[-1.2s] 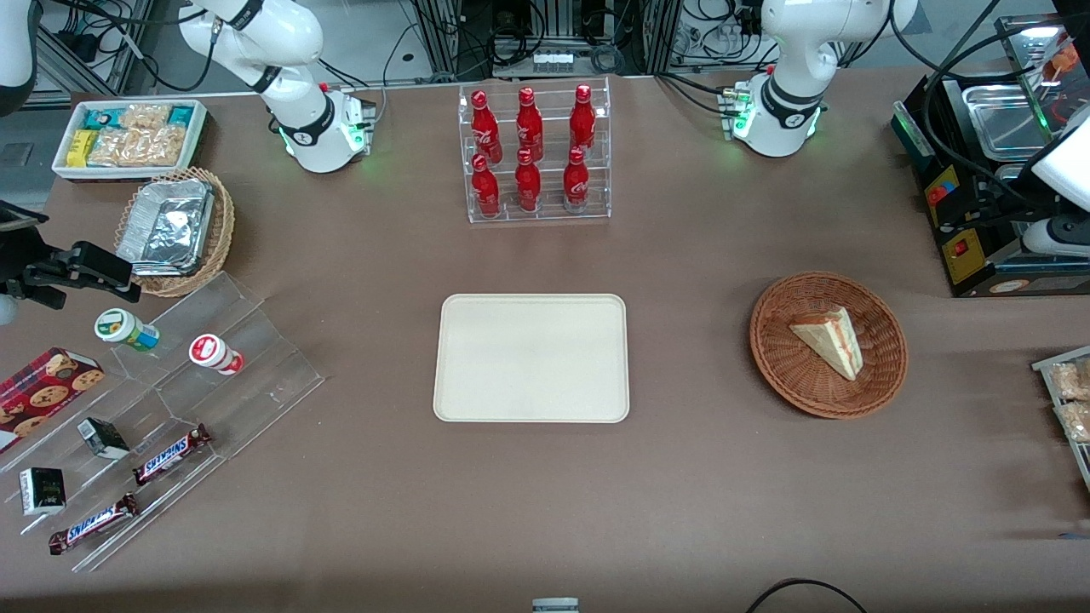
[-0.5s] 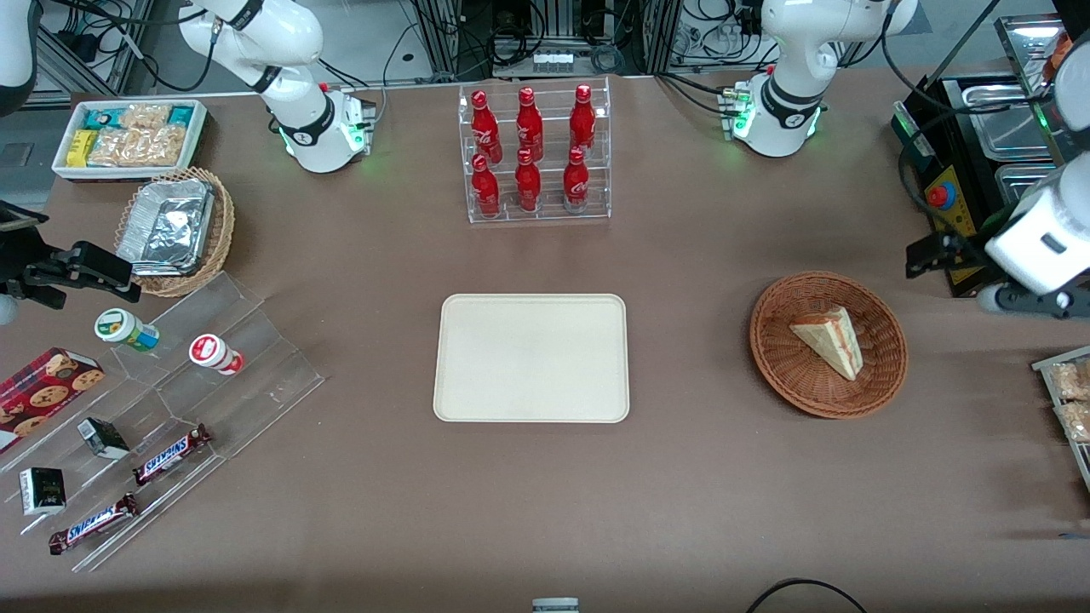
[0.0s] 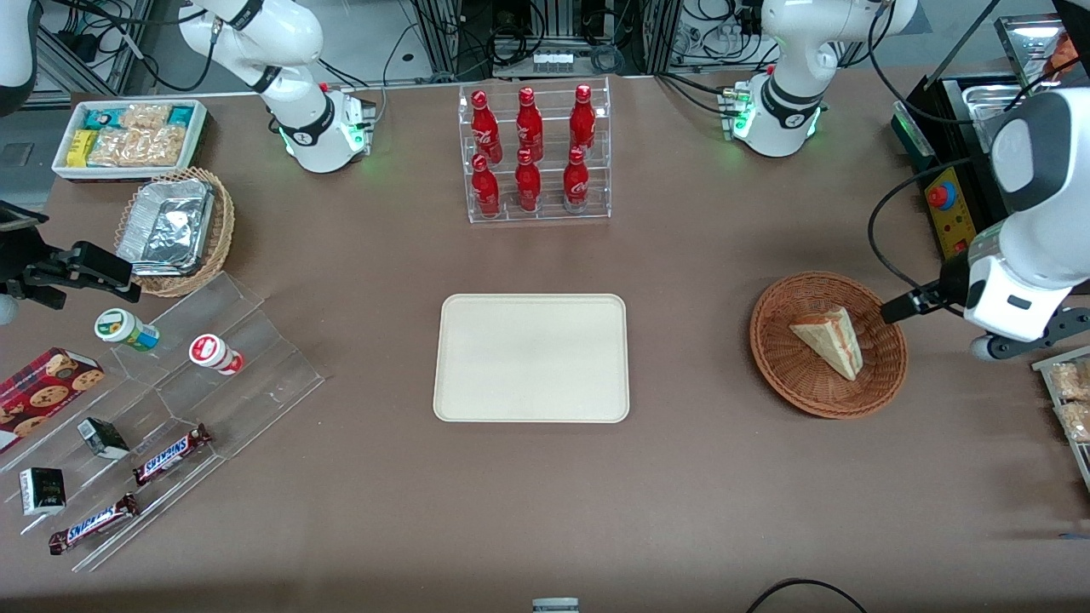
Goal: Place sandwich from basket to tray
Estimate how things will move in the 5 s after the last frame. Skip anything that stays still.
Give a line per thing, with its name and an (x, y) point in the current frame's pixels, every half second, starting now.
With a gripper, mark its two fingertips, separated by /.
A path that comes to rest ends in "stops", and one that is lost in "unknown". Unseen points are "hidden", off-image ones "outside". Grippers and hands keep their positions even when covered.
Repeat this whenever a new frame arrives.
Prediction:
triangular sandwich: (831, 339) (831, 339) (831, 339) (831, 339) (831, 339) (831, 340) (828, 340) (799, 332) (758, 329) (678, 345) (598, 361)
gripper: (887, 317)/(942, 296) (872, 342)/(912, 314) (844, 339)/(877, 307) (835, 341)/(864, 309) (821, 349)/(849, 317) (819, 349)/(841, 322) (831, 335)/(839, 326) (824, 305)/(836, 296) (734, 291)/(750, 286) (601, 299)/(617, 298) (578, 340)/(592, 340)

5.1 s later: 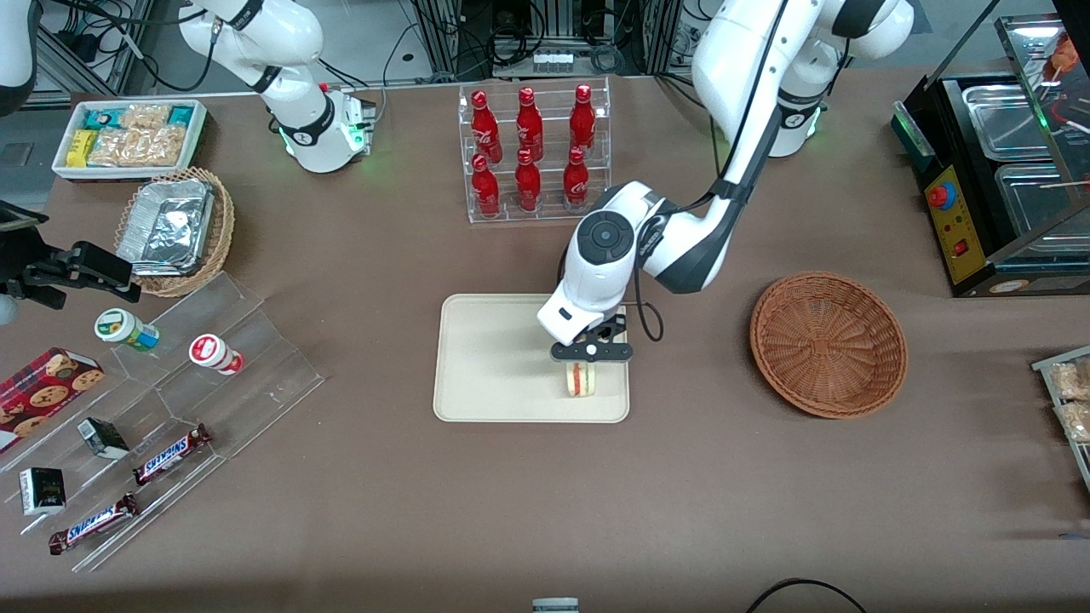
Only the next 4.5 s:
gripper: (574, 342)/(588, 342) (568, 345)/(582, 346) (562, 346)/(593, 346) (555, 341)/(603, 342) (572, 305)/(626, 305) (631, 293)/(692, 287) (766, 281)/(837, 276) (866, 249)/(940, 246) (892, 247)/(964, 240) (869, 208)/(940, 202)

